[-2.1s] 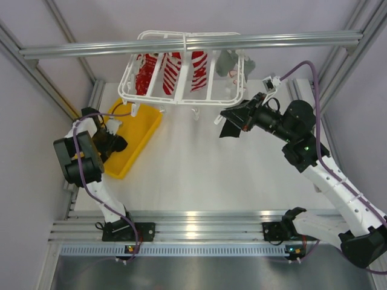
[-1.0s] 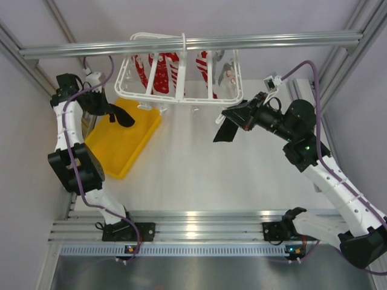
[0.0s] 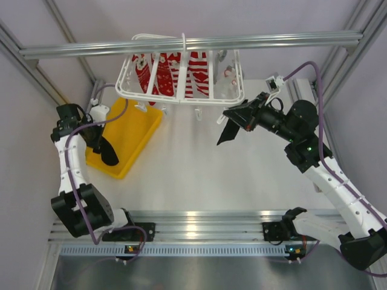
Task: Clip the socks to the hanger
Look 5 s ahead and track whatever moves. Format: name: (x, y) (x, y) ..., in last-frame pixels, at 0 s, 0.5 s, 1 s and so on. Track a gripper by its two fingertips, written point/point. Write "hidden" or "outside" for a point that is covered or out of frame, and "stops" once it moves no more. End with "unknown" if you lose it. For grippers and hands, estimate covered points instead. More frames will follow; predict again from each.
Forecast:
black sock: (108, 151) (118, 147) (119, 146) (119, 146) (119, 146) (118, 144) (118, 144) (118, 144) (117, 142) (113, 123) (114, 135)
robot's left gripper: (100, 142)/(101, 142) (113, 122)/(120, 133) (103, 127)/(111, 132) (107, 137)/(118, 136) (110, 141)/(120, 139) (111, 138)/(120, 137) (111, 131)/(119, 130) (114, 134)/(120, 133) (117, 133)/(117, 133) (109, 116)/(109, 116) (104, 124)/(104, 124)

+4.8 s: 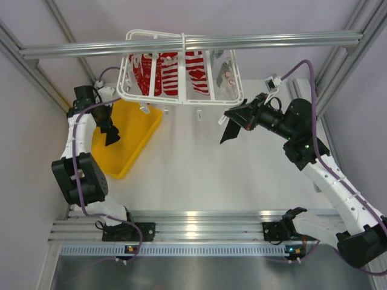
black sock: (111, 134) (121, 137) (125, 140) (125, 140) (119, 142) (113, 144) (122, 119) (126, 123) (125, 137) (118, 146) (117, 147)
robot's left gripper: (108, 124)/(108, 124) (118, 122)/(123, 125) (105, 126)/(115, 129) (112, 142)/(120, 145) (112, 147)/(112, 147) (104, 130)/(104, 130) (116, 105)/(116, 105) (116, 119)/(116, 119) (109, 147)/(109, 147) (99, 148)/(108, 150) (122, 130)/(131, 134)

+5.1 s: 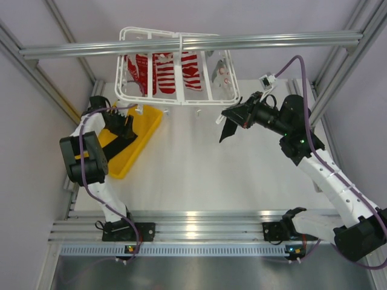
black sock: (117, 147) (117, 147) (116, 146) (117, 141) (149, 140) (181, 143) (202, 148) (207, 134) (209, 133) (210, 129) (212, 128)
robot's left gripper: (124, 131)/(133, 135) (123, 133)/(131, 137) (129, 135)/(129, 135) (115, 138)/(115, 138) (144, 138)/(144, 138) (179, 139)/(179, 139) (204, 137)/(204, 137) (207, 127)/(207, 127) (210, 121)/(210, 121) (211, 120)/(211, 120) (215, 118)/(215, 118)

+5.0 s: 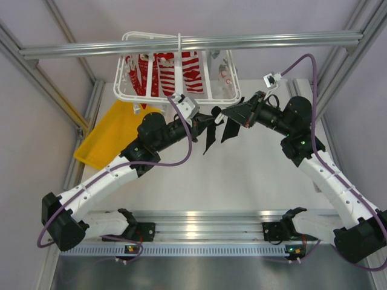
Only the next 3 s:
black sock: (212, 128) (214, 130) (214, 130) (221, 127) (210, 132) (212, 130) (218, 127)
robot's left gripper: (214, 118)/(214, 118) (216, 119)/(216, 119) (214, 118)/(217, 121) (195, 121)/(210, 138) (154, 137)/(173, 146) (135, 152)/(154, 165) (101, 152)/(127, 159)
robot's right gripper: (223, 110)/(224, 109) (222, 110)/(225, 109) (221, 114)/(227, 110) (227, 125)/(238, 114) (248, 140)/(266, 128) (258, 147)/(278, 142) (257, 156)/(276, 147)

